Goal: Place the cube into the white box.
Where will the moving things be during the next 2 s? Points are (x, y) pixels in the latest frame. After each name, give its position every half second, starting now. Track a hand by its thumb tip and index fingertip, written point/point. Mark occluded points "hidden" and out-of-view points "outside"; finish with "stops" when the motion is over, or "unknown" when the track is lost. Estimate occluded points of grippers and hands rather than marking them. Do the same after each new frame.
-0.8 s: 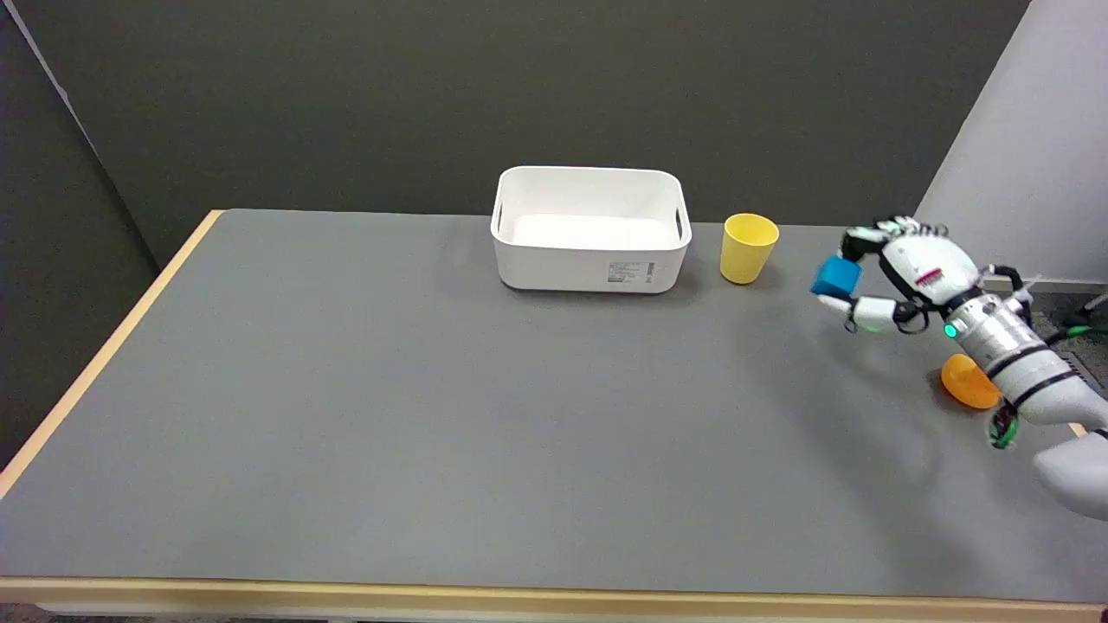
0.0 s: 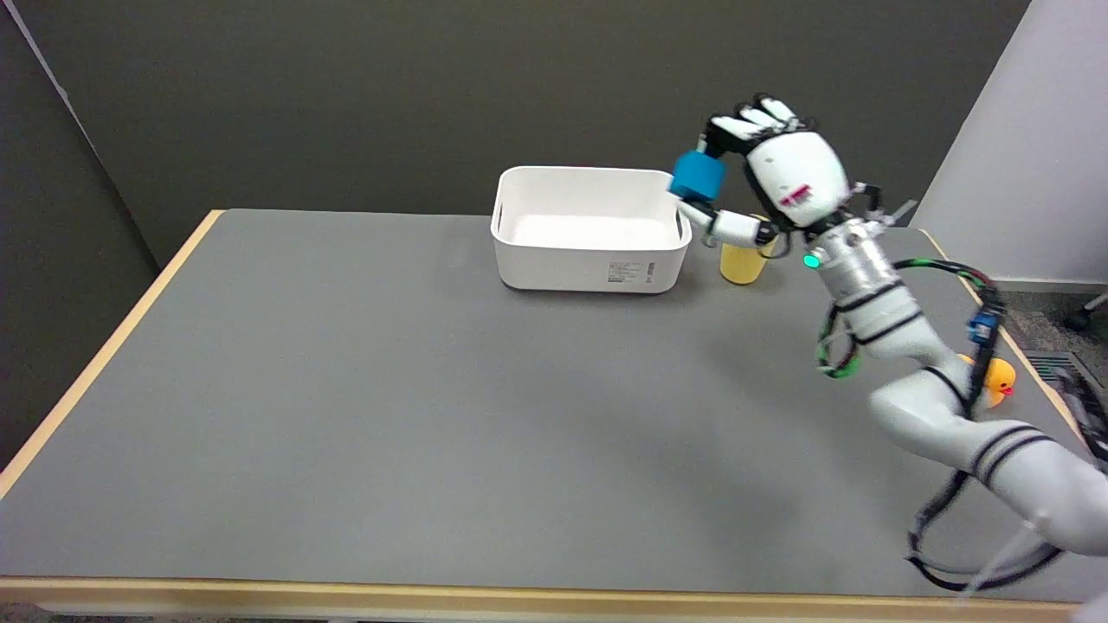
blue cube: (698, 176) (637, 168) (619, 173) (630, 206) (646, 246)
white robot hand: (682, 204)/(710, 151) (622, 193)/(651, 147) (605, 195)/(632, 154) (600, 188)/(626, 135) (596, 176)/(621, 104)

